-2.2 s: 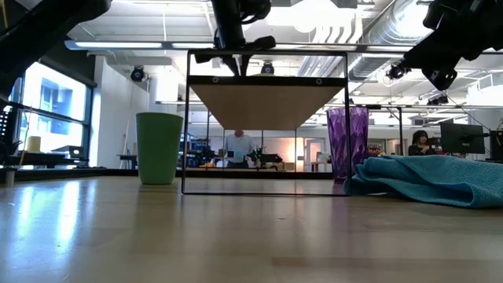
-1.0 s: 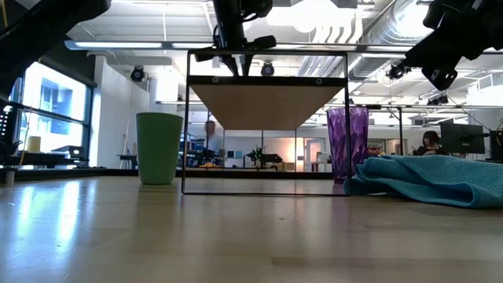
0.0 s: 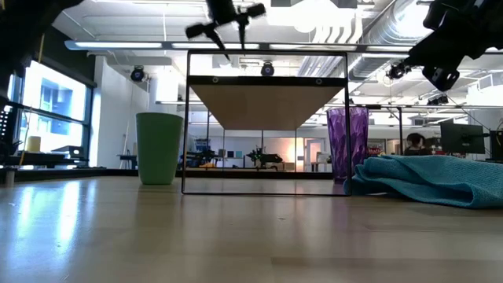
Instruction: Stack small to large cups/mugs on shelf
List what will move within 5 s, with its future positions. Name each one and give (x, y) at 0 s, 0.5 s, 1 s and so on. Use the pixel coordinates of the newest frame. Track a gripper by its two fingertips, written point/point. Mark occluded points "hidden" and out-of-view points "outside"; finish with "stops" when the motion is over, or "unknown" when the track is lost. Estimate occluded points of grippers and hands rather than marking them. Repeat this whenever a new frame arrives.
robot's left gripper: (234, 51)/(247, 46) outside outside outside (176, 42)/(172, 36) (179, 43)/(178, 37) (167, 50)/(167, 47) (161, 92)/(159, 91) (169, 95)/(167, 96) (168, 100)/(165, 100) (167, 112)/(163, 112)
robot's right gripper: (408, 59)/(406, 64) (412, 49)/(409, 54) outside outside outside outside outside outside outside outside outside

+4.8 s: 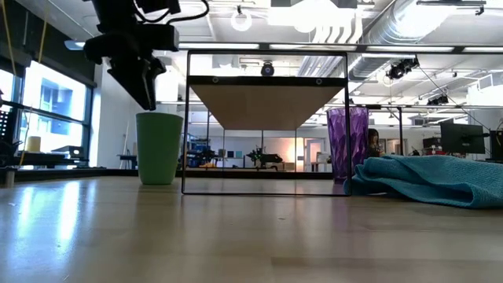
green cup: (159, 148) (155, 143) (151, 139) (184, 107) (218, 74) (246, 49) (251, 53) (257, 57) (259, 62) (259, 66) (259, 66)
robot's left gripper: (167, 105)/(163, 105) (169, 114)/(166, 115) (162, 107)/(162, 107) (181, 35)/(181, 35) outside (249, 16)/(249, 16) (255, 22)/(255, 22) (261, 27)/(261, 27) (261, 36)/(261, 36) stops

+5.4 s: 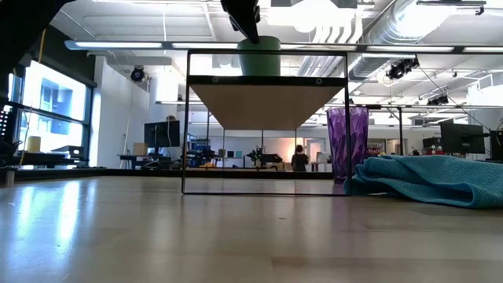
robot's left gripper: (263, 39)/(262, 38) (263, 40)/(263, 38) (262, 42)/(261, 39) (258, 44)/(257, 42) stops

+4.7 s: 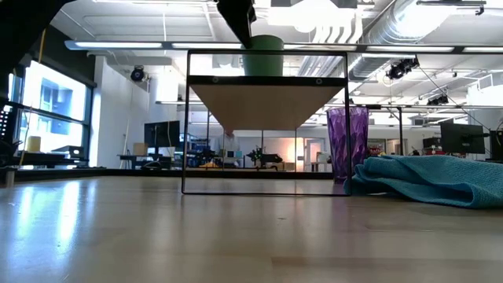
robot's left gripper: (256, 44)/(255, 42) (257, 44)/(255, 42) (259, 43)/(257, 41) (263, 29)/(261, 25) outside outside outside outside outside outside outside
robot's right gripper: outside outside outside outside outside/(394, 7) (379, 18)/(377, 22) (360, 48)/(359, 51) (353, 70)/(354, 75) (338, 104)/(342, 108) stops

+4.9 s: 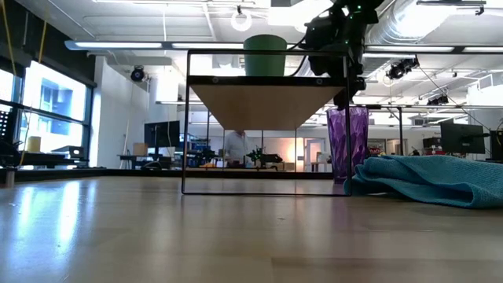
purple translucent tumbler: (348, 145) (348, 145) (348, 145) (348, 145) (348, 145) (348, 145) (348, 145) (348, 145) (348, 145) (356, 142) (370, 121)
robot's right gripper: (337, 104)/(341, 108) (338, 105)/(342, 109) (337, 104)/(341, 108) (340, 106)/(344, 109) (346, 106)/(350, 109) (350, 106)/(354, 109) (352, 106)/(355, 109) (350, 107)/(354, 110) (349, 113)/(352, 115) (351, 112)/(351, 112) (361, 97)/(361, 97)

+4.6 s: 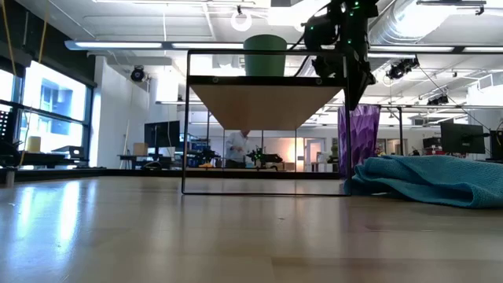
purple translucent tumbler: (358, 141) (373, 116) (388, 91) (381, 56) (358, 27) (322, 0) hidden hidden (302, 0) (290, 17) (289, 24)
robot's right gripper: (352, 109)/(352, 110) (367, 93)/(367, 93) (394, 60)/(394, 60) (391, 19)/(391, 19) outside outside outside outside outside outside outside

